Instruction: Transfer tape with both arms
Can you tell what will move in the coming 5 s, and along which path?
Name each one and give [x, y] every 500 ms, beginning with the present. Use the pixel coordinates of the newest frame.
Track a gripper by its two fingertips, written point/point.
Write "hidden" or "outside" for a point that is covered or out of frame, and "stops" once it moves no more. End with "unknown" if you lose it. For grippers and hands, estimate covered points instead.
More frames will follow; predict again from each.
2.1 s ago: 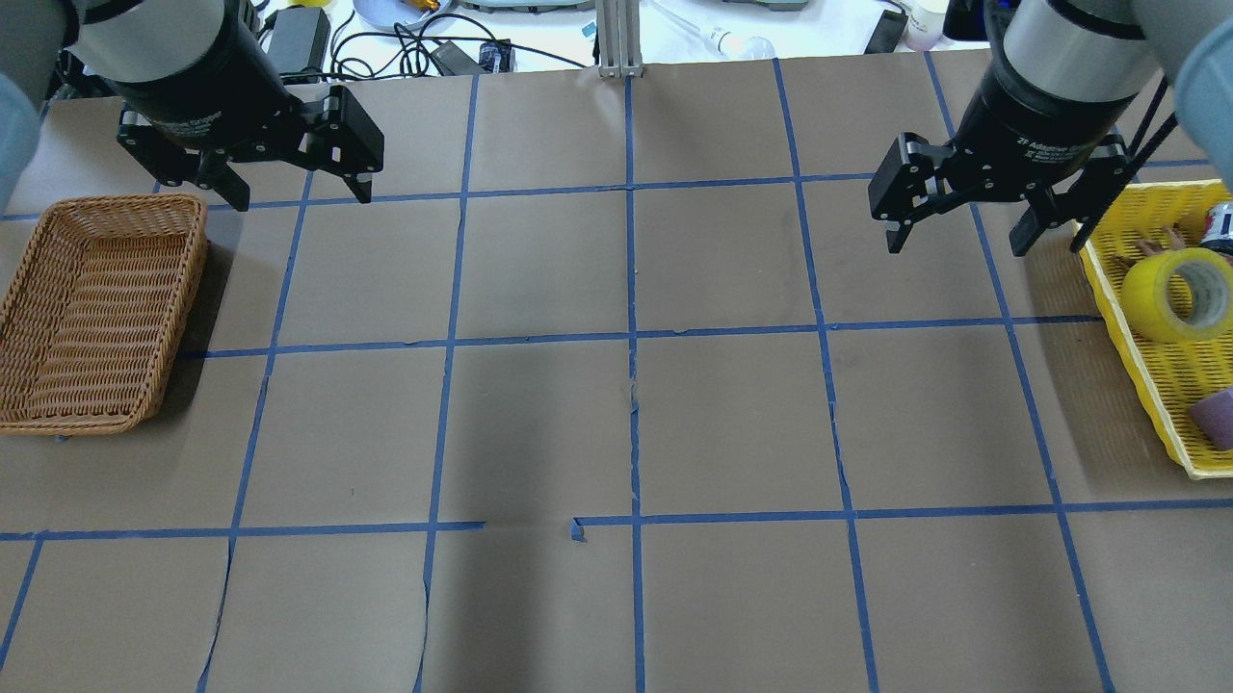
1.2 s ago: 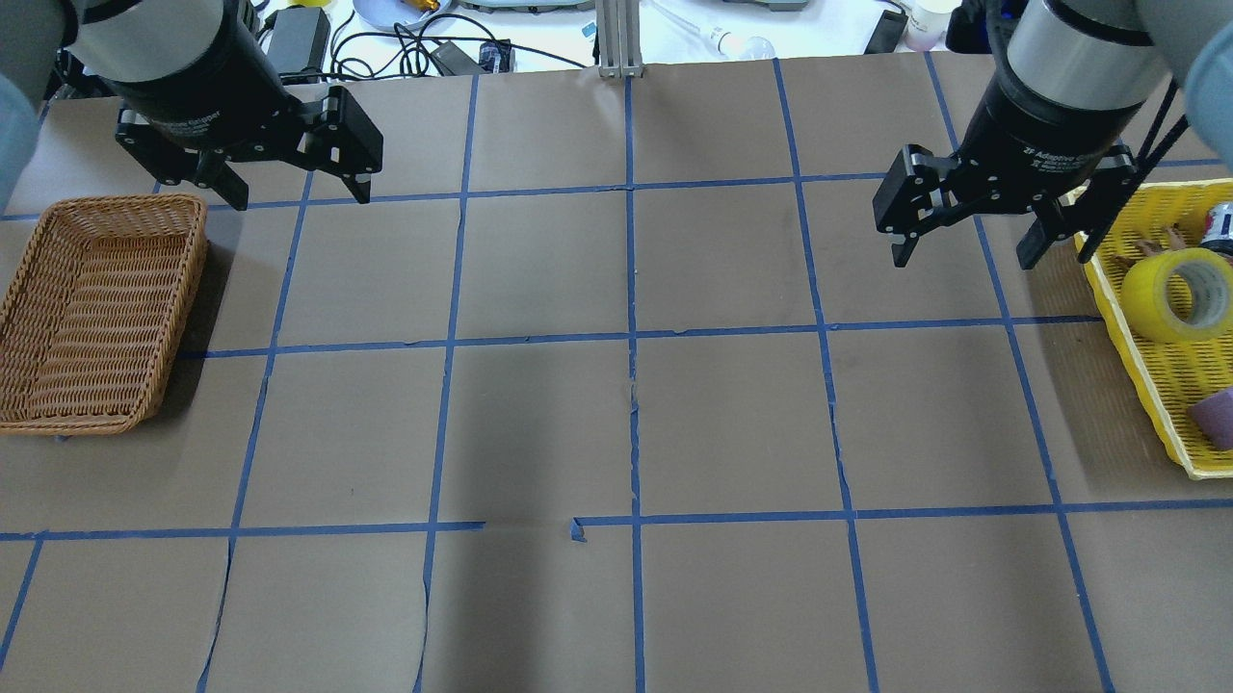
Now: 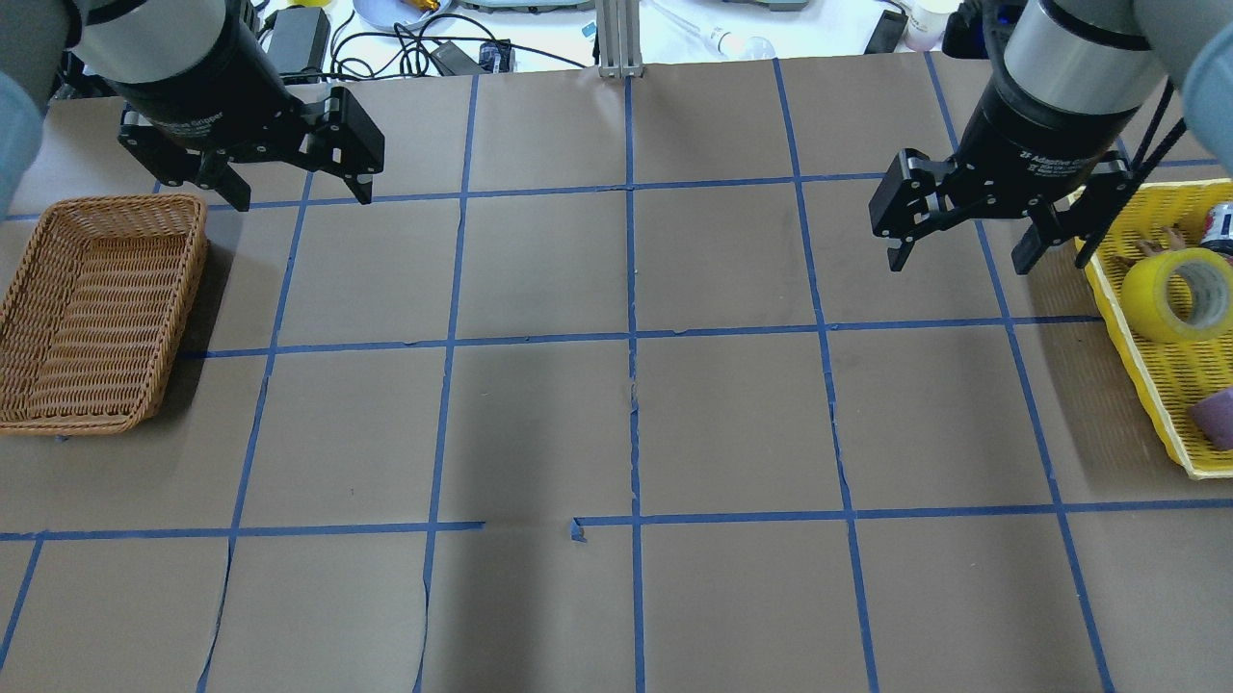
yellow tape roll: [1179, 295] [1179, 295] [1179, 295] [1179, 295] [1179, 295] [1179, 295] [1179, 295] [1179, 295] [1184, 291] [1190, 287] [1203, 254]
robot's right gripper: [898, 262]/[1014, 266] [899, 258]/[1016, 261] [910, 252]/[1025, 250] [1034, 241]/[1126, 208] [1228, 273]/outside outside [1229, 267]/outside [1210, 280]/outside [1200, 284]/[1228, 243] [1221, 268]/[1229, 257] outside

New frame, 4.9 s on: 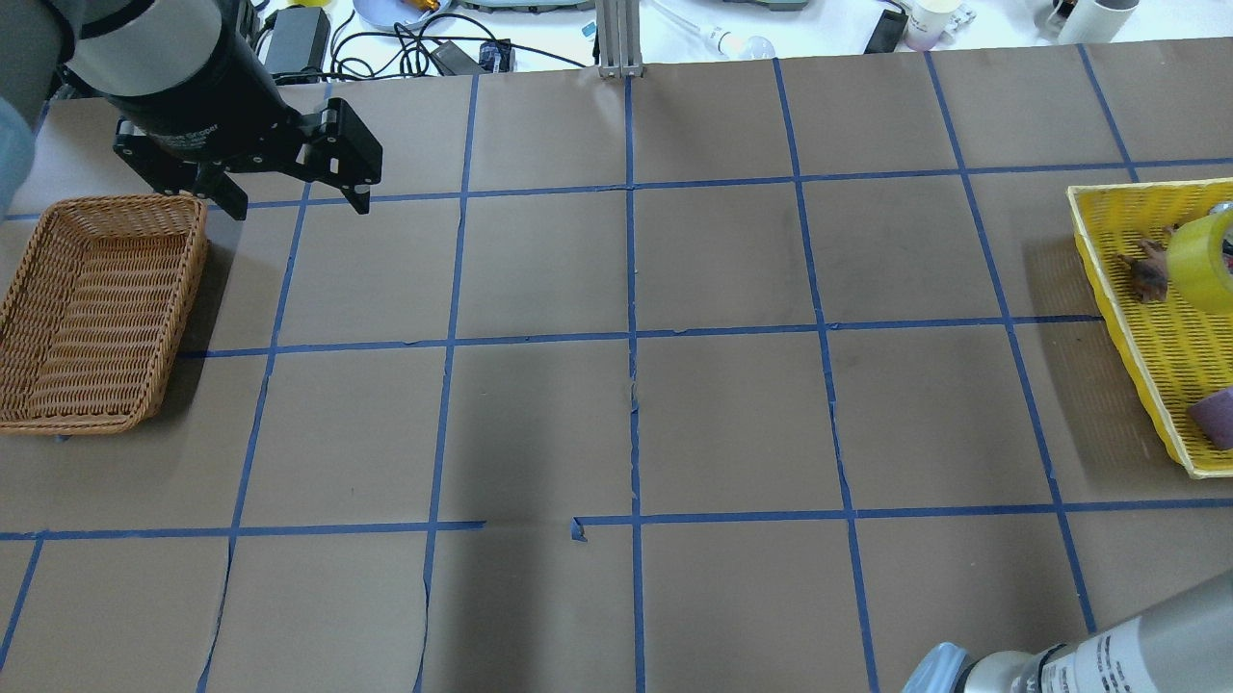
yellow tape roll: [1218, 262] [1075, 211] [818, 202] [693, 224] [639, 246] [633, 275] stops
robot's left gripper: [249, 210]/[360, 203] [249, 211]/[361, 203] [249, 211]/[361, 204] [248, 212]/[360, 205] [248, 213]/[360, 205] [247, 213]/[358, 205] [243, 209]/[356, 201] [245, 206]/[356, 200] [230, 201]/[337, 201] [255, 192]/[357, 192] [322, 200]/[414, 194]
robot's right gripper: outside [1123, 195]/[1141, 190] [853, 209]/[871, 213] [710, 236]/[723, 245] [659, 269]/[670, 278] [654, 295]/[665, 305] [648, 271]/[685, 304] [728, 214]/[799, 245] [883, 210]/[988, 217] [908, 221]/[1023, 207] [858, 236]/[967, 222]

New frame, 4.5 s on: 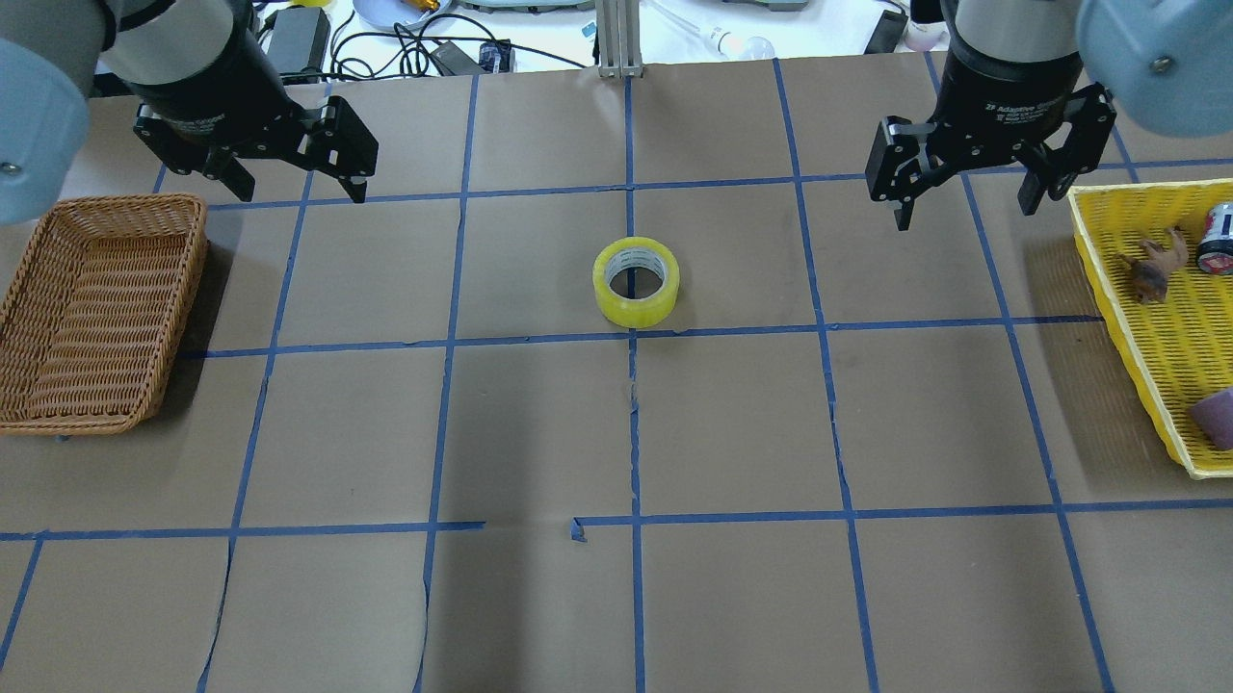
yellow tape roll: [636, 281] [636, 281] [636, 281] [636, 281] [641, 281] [605, 250] [459, 195] [307, 186] [212, 231] [116, 275] [120, 285]
robot's left gripper: [256, 192]/[358, 192] [328, 201]/[419, 194] [494, 228]/[568, 216] [559, 262]/[624, 251] [592, 283]/[627, 277] [570, 255]/[585, 252] [391, 184]/[407, 182] [179, 182]/[195, 181] [58, 226]/[72, 229] [73, 266]/[86, 269] [77, 248]/[108, 257]
robot's right gripper: [906, 222]/[1022, 208] [854, 236]/[963, 222] [847, 230]/[952, 218] [859, 224]/[965, 218] [869, 220]/[977, 218] [886, 217]/[995, 217] [887, 217]/[996, 217] [887, 219]/[996, 218] stops

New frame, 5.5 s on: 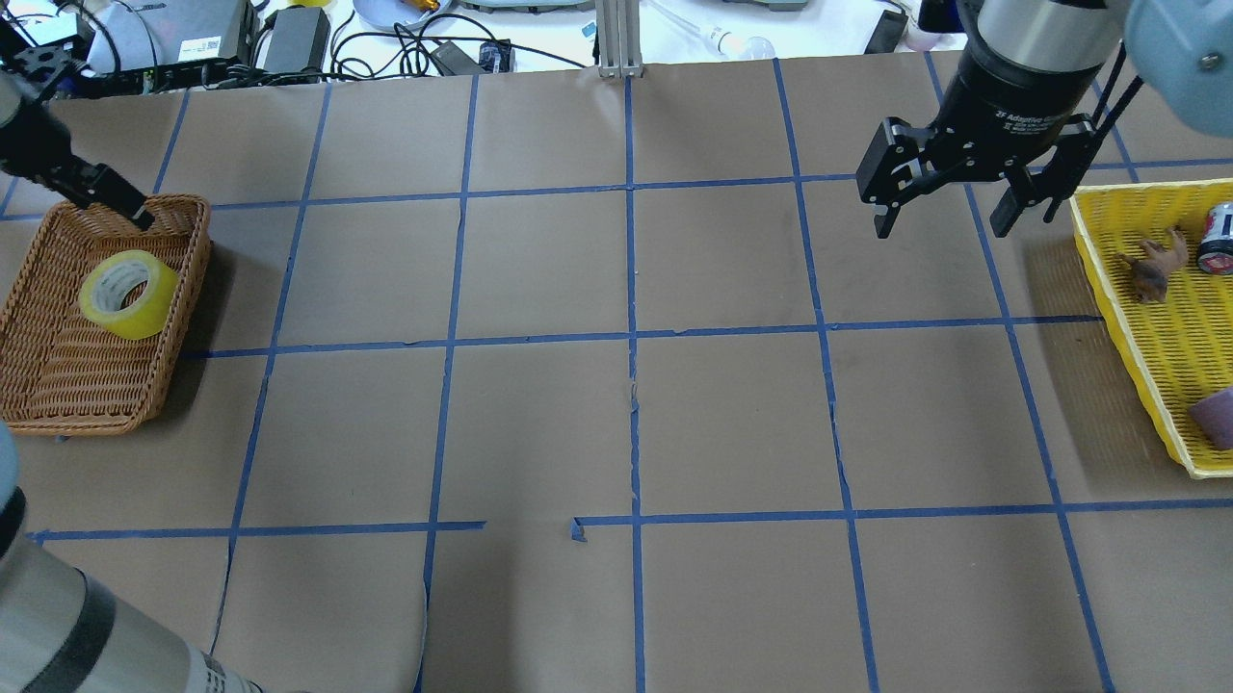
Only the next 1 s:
robot's left gripper: [162, 171]/[223, 192] [312, 154]/[393, 160] [266, 183]/[367, 183]

